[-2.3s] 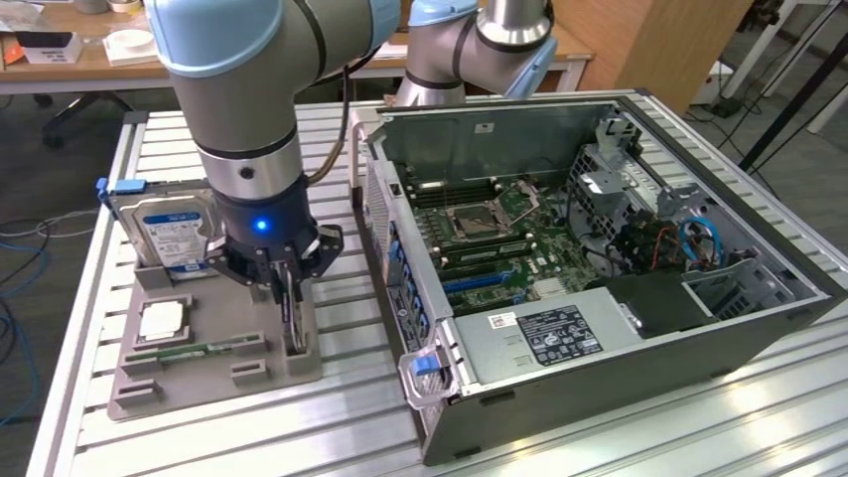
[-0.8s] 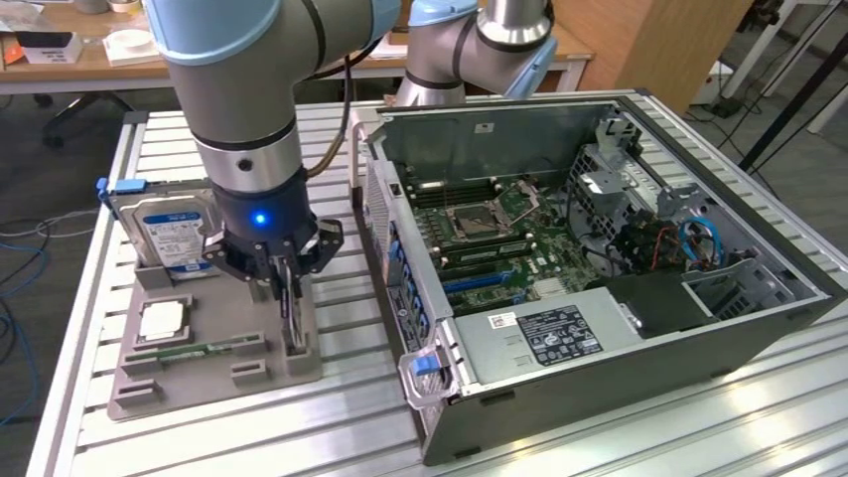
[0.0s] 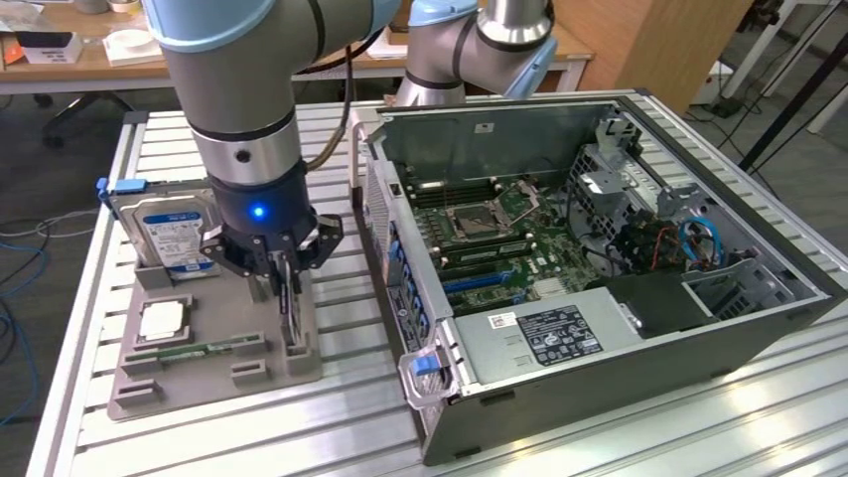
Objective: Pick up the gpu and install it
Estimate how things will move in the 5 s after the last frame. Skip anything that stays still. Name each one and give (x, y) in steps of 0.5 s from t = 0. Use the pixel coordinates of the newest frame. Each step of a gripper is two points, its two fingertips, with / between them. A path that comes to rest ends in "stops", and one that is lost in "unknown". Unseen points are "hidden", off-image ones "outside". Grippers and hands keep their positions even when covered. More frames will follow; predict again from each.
graphics card: (289, 291) (288, 288) (288, 285) (288, 284) (288, 284) (287, 282) (286, 280) (286, 274) (285, 269) (284, 265) (283, 261)
black two-finger gripper: (277, 294)/(298, 291) (276, 291)/(297, 289) (276, 289)/(297, 286) (276, 288)/(297, 285) (276, 288)/(297, 285) (275, 286)/(297, 284) (274, 284)/(296, 281) (272, 278)/(295, 275) (271, 273)/(294, 271) (271, 269)/(293, 267) (270, 265)/(292, 262)

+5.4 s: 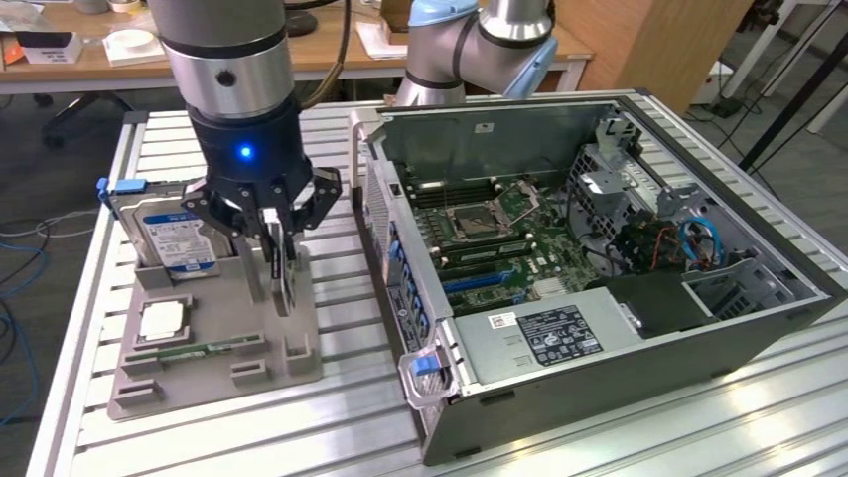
graphics card: (282, 257) (282, 255) (282, 254) (282, 253) (281, 250) (281, 247) (280, 244) (279, 239) (278, 234) (277, 229) (277, 226)
black two-finger gripper: (269, 261)/(292, 258) (269, 259)/(292, 256) (269, 258)/(292, 256) (269, 258)/(292, 256) (268, 255)/(291, 253) (267, 253)/(291, 250) (267, 250)/(290, 247) (266, 245)/(290, 242) (265, 240)/(289, 238) (264, 236)/(288, 233) (263, 233)/(288, 230)

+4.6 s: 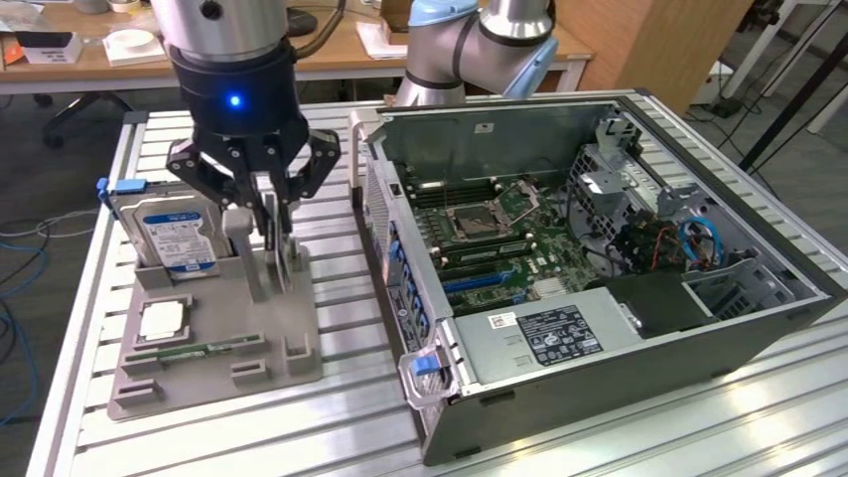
graphics card: (277, 228) (277, 226) (277, 224) (277, 222) (277, 220) (281, 220) (283, 218) (282, 213) (281, 205) (279, 197) (277, 188)
black two-finger gripper: (264, 235)/(288, 232) (263, 233)/(288, 230) (263, 231)/(288, 228) (263, 229)/(288, 226) (262, 227)/(288, 224) (266, 226)/(291, 223) (269, 223)/(294, 221) (268, 219)/(293, 216) (266, 209)/(292, 206) (264, 199)/(291, 196) (263, 190)/(289, 187)

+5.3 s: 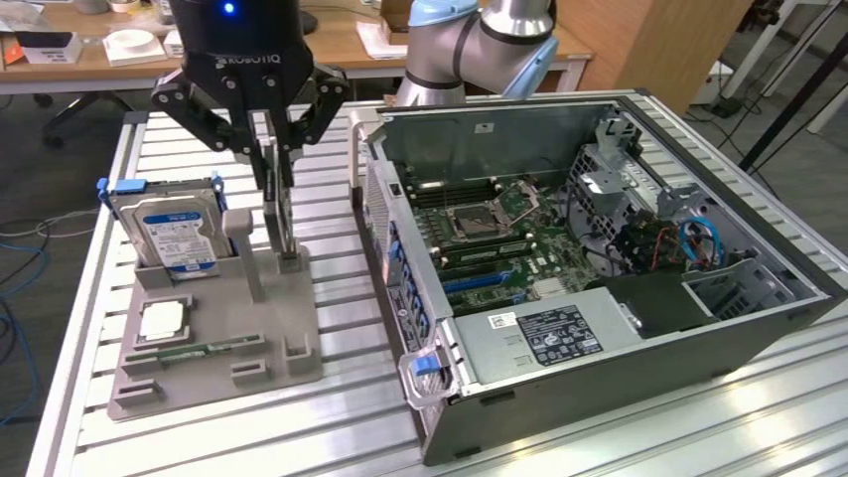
graphics card: (277, 187) (278, 187) (283, 186) (290, 184) (295, 183) (297, 183) (298, 183) (302, 182) (306, 181) (311, 180) (314, 180)
black two-finger gripper: (262, 188)/(289, 186) (263, 188)/(290, 186) (268, 188)/(295, 185) (276, 187)/(302, 184) (280, 186)/(308, 183) (283, 186)/(311, 183) (285, 186)/(311, 183) (289, 185)/(315, 182) (292, 185)/(319, 182) (296, 184)/(323, 182) (301, 184)/(327, 182)

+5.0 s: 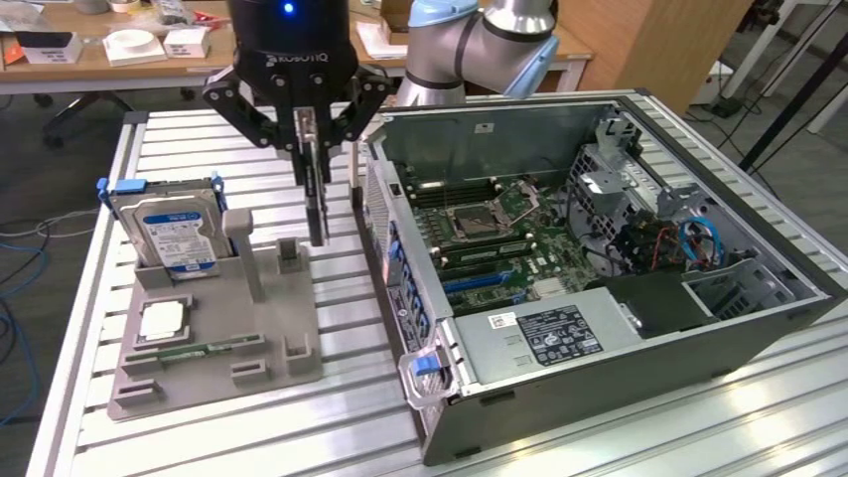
graphics card: (314, 180) (319, 179) (323, 178) (327, 178) (331, 177) (334, 176) (337, 176) (340, 176) (343, 175) (346, 175) (350, 174)
black two-finger gripper: (301, 184)/(327, 182) (305, 184)/(331, 182) (309, 184)/(335, 181) (313, 183)/(339, 180) (316, 183)/(343, 180) (319, 183)/(346, 180) (323, 183)/(349, 180) (326, 182)/(352, 180) (329, 182)/(356, 179) stops

